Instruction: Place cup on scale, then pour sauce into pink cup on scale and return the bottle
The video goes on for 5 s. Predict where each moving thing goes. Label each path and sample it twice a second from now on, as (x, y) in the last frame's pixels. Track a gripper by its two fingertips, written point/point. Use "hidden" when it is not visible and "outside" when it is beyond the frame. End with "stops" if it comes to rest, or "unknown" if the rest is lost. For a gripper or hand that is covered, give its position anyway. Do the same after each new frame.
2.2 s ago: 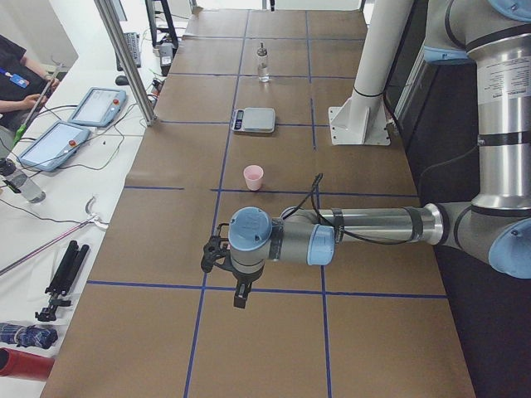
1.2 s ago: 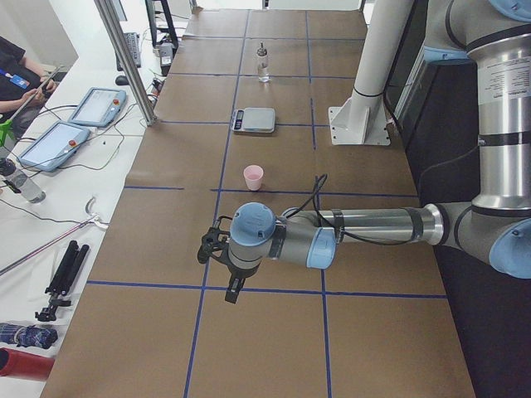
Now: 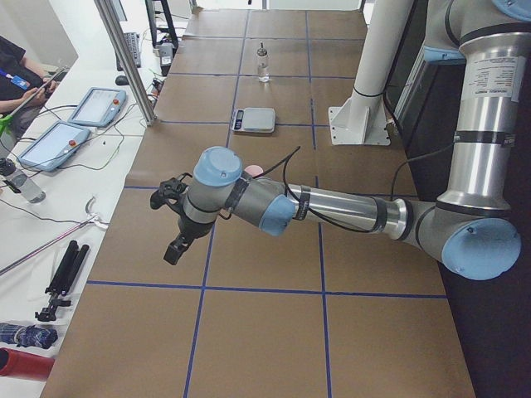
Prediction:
pink cup: (253, 177) hidden hidden hidden hidden (253, 177) (253, 177) (253, 177) (254, 176) (254, 162) (254, 140)
robot's left gripper: (175, 264)/(196, 241) (162, 211)/(186, 193) (200, 183)/(218, 164) (228, 180)/(236, 159) (244, 183)/(244, 170) (250, 185)/(251, 175) (254, 185)/(254, 176) (256, 185)/(256, 177) (255, 181)/(255, 179) (255, 173)/(255, 172) (251, 135)/(251, 135)

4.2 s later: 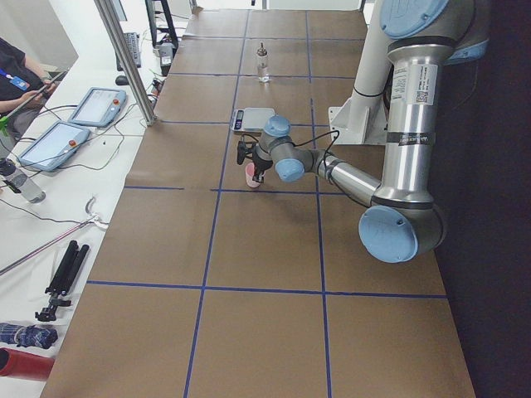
pink cup: (254, 175) (254, 152) (254, 130) (255, 108) (258, 113) stops
robot's left gripper: (255, 179)/(255, 179) (252, 158)/(252, 158) (251, 123)/(251, 122) (256, 110)/(256, 109) (259, 110)/(259, 109) (258, 112)/(258, 110) (259, 111)/(260, 106) (249, 127)/(256, 113) (210, 169)/(225, 156) (185, 241)/(202, 220) (195, 261)/(210, 237)
robot's right gripper: (253, 9)/(249, 3) (253, 9)/(249, 3) (253, 8)/(249, 2) (254, 8)/(250, 2) (254, 8)/(250, 2) (255, 8)/(251, 2) (255, 7)/(251, 2) (255, 5)/(252, 1) (263, 13)/(261, 10) (273, 33)/(273, 29) (278, 48)/(279, 42)

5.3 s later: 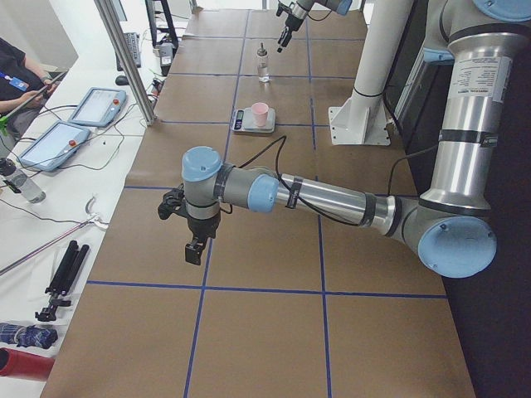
robot's right gripper: (277, 59)/(277, 51) (272, 65)/(272, 56) (269, 72)/(270, 62) (268, 73)/(268, 62) (265, 72)/(266, 62) (261, 73)/(262, 63) (259, 75)/(260, 65) (255, 71)/(256, 64) (252, 71)/(253, 64) (255, 80)/(255, 71) (257, 80)/(256, 69)

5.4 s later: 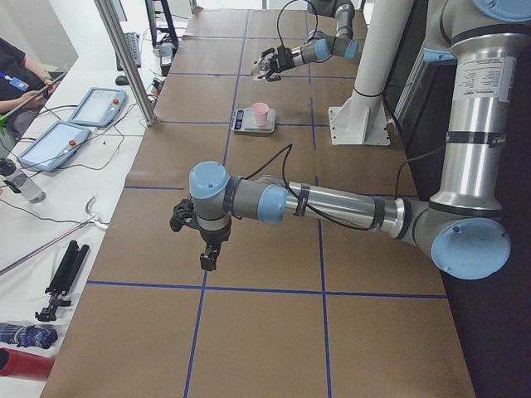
clear glass sauce bottle: (261, 69) (259, 68) (256, 69) (251, 71) (247, 73) stops
robot's left gripper: (213, 268)/(225, 241) (237, 295)/(243, 264) (239, 298)/(244, 267) stops
robot's right gripper: (258, 79)/(255, 66) (257, 79)/(254, 65) (253, 78)/(250, 65) (247, 81)/(244, 67) (242, 80)/(241, 66) (239, 77)/(239, 64) (238, 79)/(238, 66) (237, 78)/(238, 65) stops

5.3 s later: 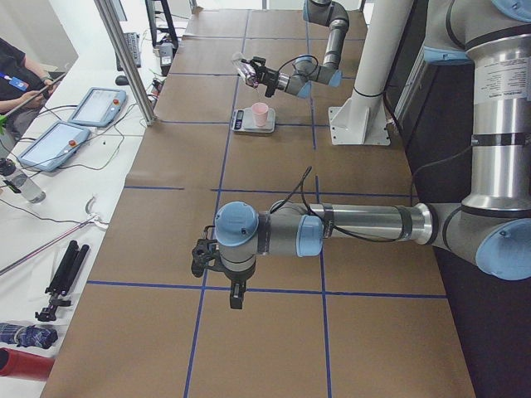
clear glass sauce bottle: (246, 70) (246, 70) (246, 70) (246, 70) (246, 70) (247, 70) (251, 73) (256, 80) (262, 86) (263, 86) (261, 80)
robot's right gripper: (238, 75)/(241, 63) (238, 74)/(241, 62) (238, 74)/(241, 62) (238, 74)/(241, 62) (238, 74)/(241, 62) (239, 73)/(242, 61) (242, 77)/(245, 64) (251, 87)/(252, 74) (260, 95)/(258, 82) (264, 102)/(261, 91) (260, 96)/(258, 86)

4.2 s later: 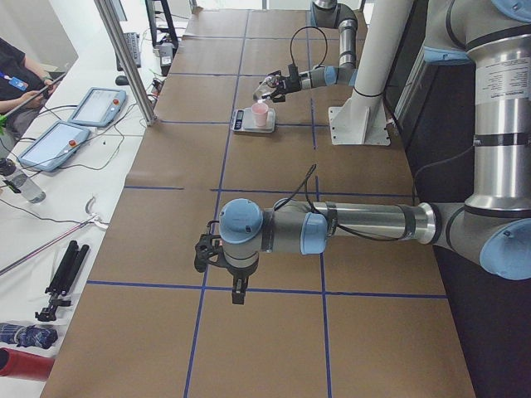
clear glass sauce bottle: (265, 89) (262, 83) (260, 78) (258, 71) stops
robot's right gripper: (261, 99)/(260, 86) (264, 101)/(261, 90) (256, 90)/(255, 81) (254, 77)/(254, 70) (254, 75)/(254, 68) (254, 74)/(254, 67) (254, 73)/(255, 66) stops

